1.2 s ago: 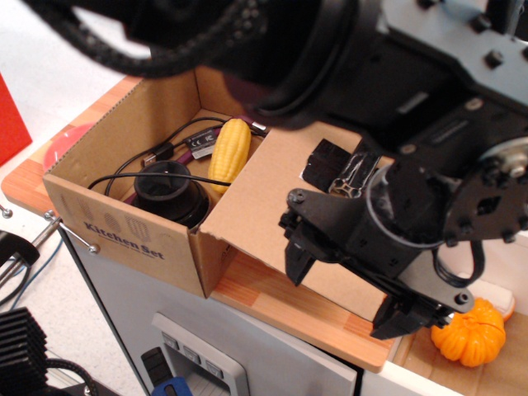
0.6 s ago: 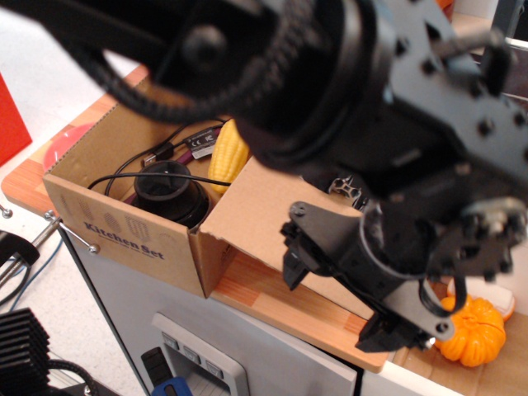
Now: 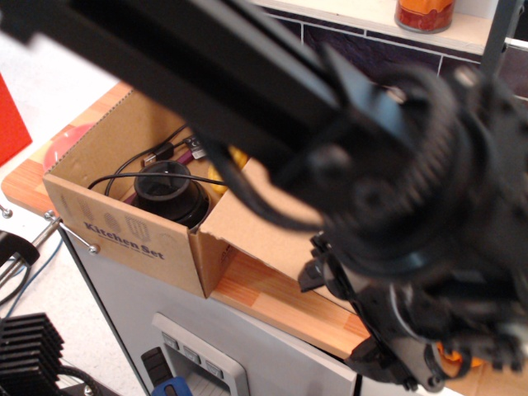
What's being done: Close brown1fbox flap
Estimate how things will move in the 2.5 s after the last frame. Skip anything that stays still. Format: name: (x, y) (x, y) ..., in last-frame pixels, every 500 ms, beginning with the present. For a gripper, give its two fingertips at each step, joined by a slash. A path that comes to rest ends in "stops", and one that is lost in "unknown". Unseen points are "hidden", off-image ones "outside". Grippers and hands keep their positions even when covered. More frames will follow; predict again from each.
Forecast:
brown cardboard box flap: (332, 206) (332, 206) (332, 204) (334, 186) (322, 150) (276, 119)
black robot gripper: (302, 289)/(346, 361) (315, 276)/(348, 353) (315, 252)/(340, 332) (320, 216)/(343, 302) (291, 132)/(307, 232) (205, 48)/(215, 154)

